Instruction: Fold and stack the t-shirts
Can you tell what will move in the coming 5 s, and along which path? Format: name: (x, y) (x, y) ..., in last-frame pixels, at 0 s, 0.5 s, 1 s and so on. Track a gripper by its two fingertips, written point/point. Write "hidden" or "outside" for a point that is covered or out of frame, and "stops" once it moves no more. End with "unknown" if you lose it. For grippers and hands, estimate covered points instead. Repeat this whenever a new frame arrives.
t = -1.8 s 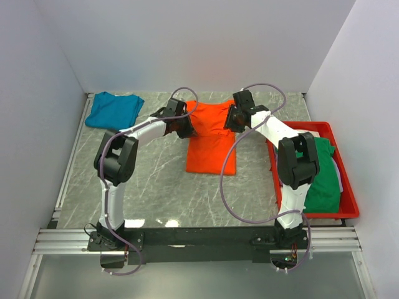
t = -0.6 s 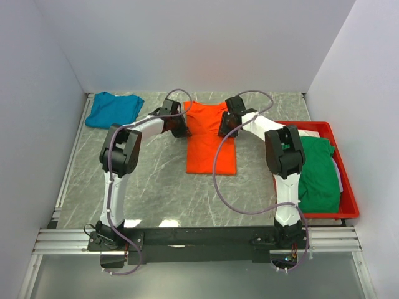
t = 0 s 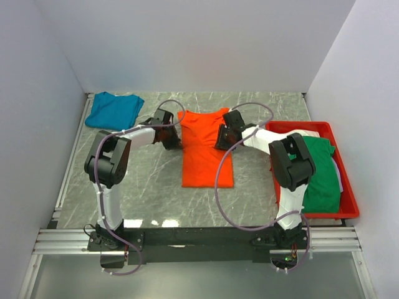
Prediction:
robot's left gripper: (182, 147)/(182, 147) (176, 150)/(176, 150) (193, 157)/(193, 157) (205, 176)/(205, 176) (206, 176)/(206, 176) (206, 176)/(206, 176) (205, 173)/(205, 173) (196, 166)/(196, 166) (191, 165)/(192, 164) (184, 171)/(187, 170) (191, 152)/(194, 151)
robot's right gripper: (216, 148)/(222, 149) (216, 155)/(222, 157) (222, 148)/(229, 149) (224, 157)/(230, 158) (227, 153)/(227, 153) (227, 152)/(234, 153) (224, 146)/(229, 147) (216, 154)/(220, 154) (219, 146)/(226, 148) (224, 161)/(231, 163) (221, 155)/(227, 157)

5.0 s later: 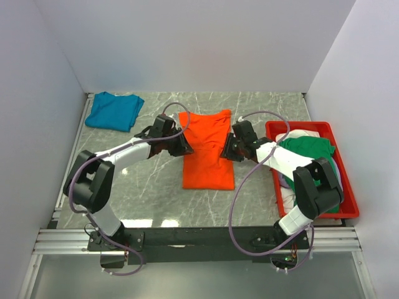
orange t-shirt: (207, 151) (206, 150) (203, 148) (203, 148) (203, 148) (203, 148) (203, 148) (203, 148) (201, 154) (200, 164) (199, 155)
robot's left gripper: (191, 153)/(193, 152) (189, 151)/(189, 151) (185, 147)/(187, 147) (173, 156)/(178, 153) (171, 180)/(177, 176) (174, 184)/(180, 181) (176, 183)/(181, 180) (181, 184)/(181, 183) (179, 188)/(179, 188) (176, 198)/(176, 198) (176, 173)/(176, 173)
robot's right gripper: (221, 156)/(227, 157) (226, 150)/(229, 151) (230, 147)/(233, 149) (230, 171)/(234, 173) (222, 190)/(226, 192) (223, 187)/(227, 190) (222, 184)/(226, 187) (223, 185)/(225, 186) (226, 187)/(226, 187) (233, 196)/(233, 196) (230, 172)/(230, 172)

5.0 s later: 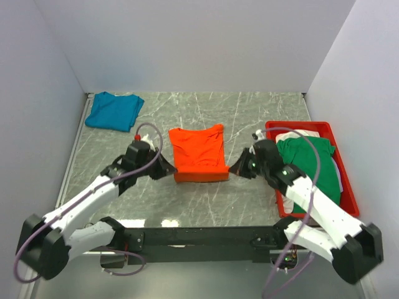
orange t-shirt: (199, 154) (201, 148) (195, 141) (193, 138) (193, 138) (193, 138) (193, 138) (193, 138) (193, 138) (178, 132) (150, 122)
robot's left gripper: (176, 170)/(176, 170) (182, 137)/(182, 137) (173, 127)/(173, 127) (164, 122)/(170, 116) (178, 125)/(179, 125) (178, 144)/(179, 143) (164, 141)/(172, 134) (162, 140)/(171, 132) (168, 135)/(173, 132) (156, 126)/(156, 126) (130, 107)/(130, 107)
robot's right gripper: (230, 169)/(230, 169) (226, 134)/(226, 134) (215, 119)/(215, 119) (215, 111)/(222, 114) (203, 126)/(210, 128) (207, 134)/(213, 136) (208, 133)/(214, 135) (210, 121)/(216, 123) (217, 127)/(223, 130) (216, 154)/(222, 155) (218, 163)/(225, 164)

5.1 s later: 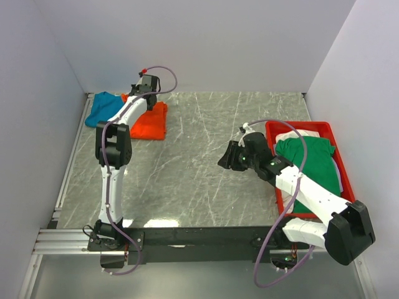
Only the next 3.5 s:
orange t-shirt: (143, 120) (133, 113) (125, 108) (122, 106) (117, 105) (115, 108) stops
robot's left gripper: (127, 105)/(127, 105) (120, 94)/(120, 94) (115, 84)/(115, 84) (112, 81)/(112, 81) (107, 79)/(107, 79) (87, 90)/(98, 92) (91, 90)/(110, 83) (161, 131)/(181, 126)
robot's right gripper: (218, 163)/(225, 164) (218, 165)/(225, 166) (217, 165)/(224, 166) (215, 164)/(222, 165) (215, 166)/(222, 166) (210, 164)/(217, 164) (207, 159)/(219, 160) (213, 153)/(228, 153)

